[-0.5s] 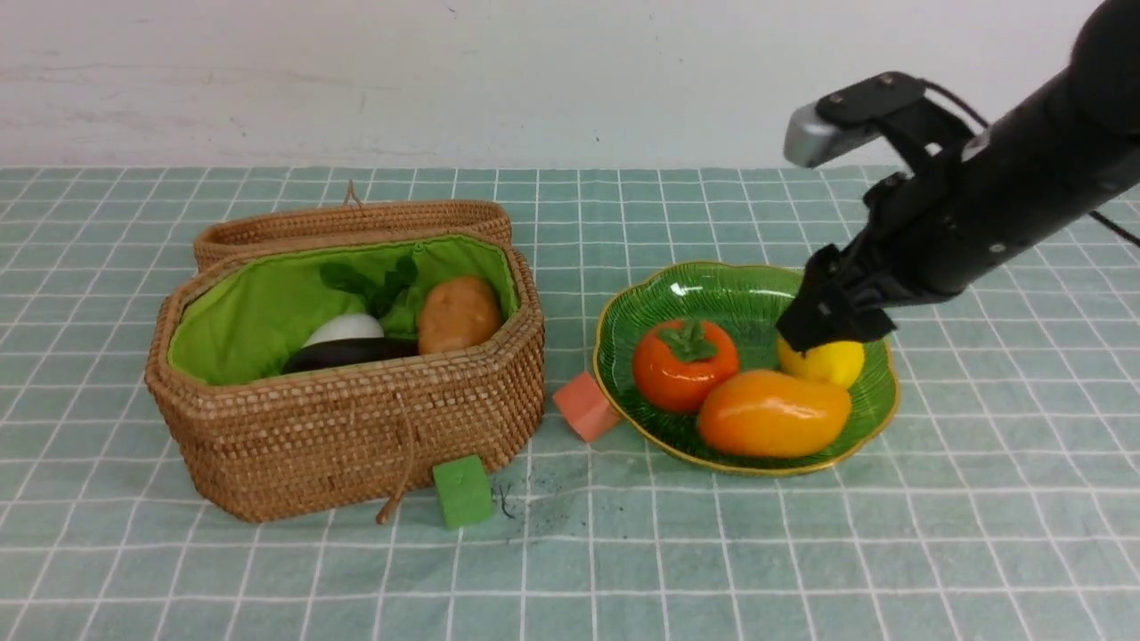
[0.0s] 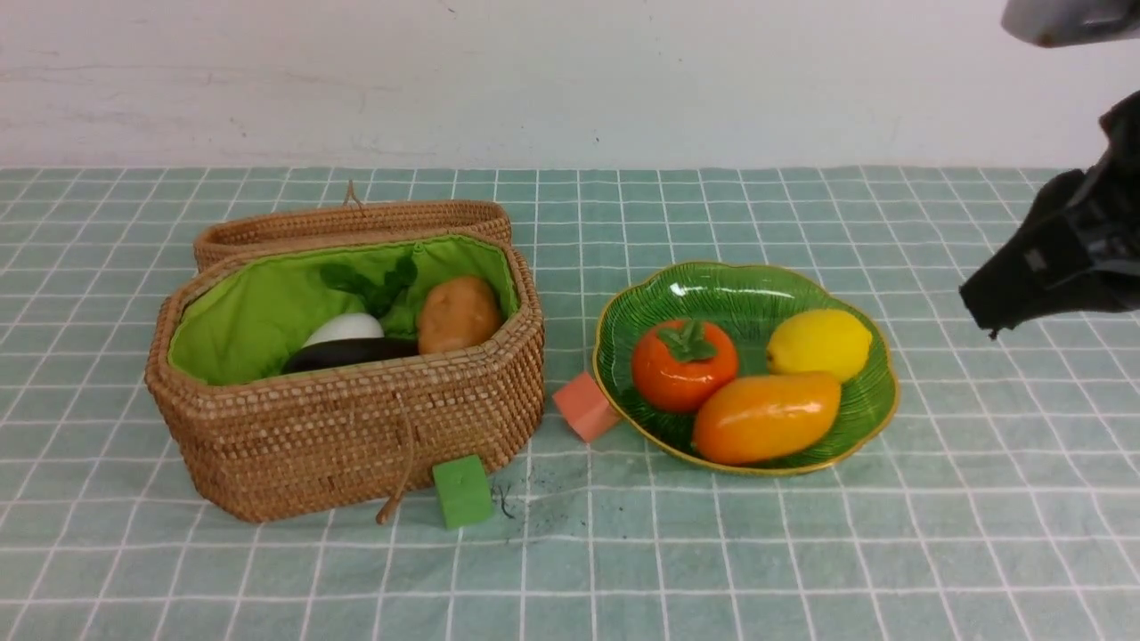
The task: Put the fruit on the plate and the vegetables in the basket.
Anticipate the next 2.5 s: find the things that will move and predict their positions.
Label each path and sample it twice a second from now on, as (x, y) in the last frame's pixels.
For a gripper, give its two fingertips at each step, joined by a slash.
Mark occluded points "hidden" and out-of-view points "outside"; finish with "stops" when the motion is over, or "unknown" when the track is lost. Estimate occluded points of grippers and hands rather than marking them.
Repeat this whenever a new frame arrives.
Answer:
robot's right gripper: (972, 304)/(987, 297) outside outside outside stops

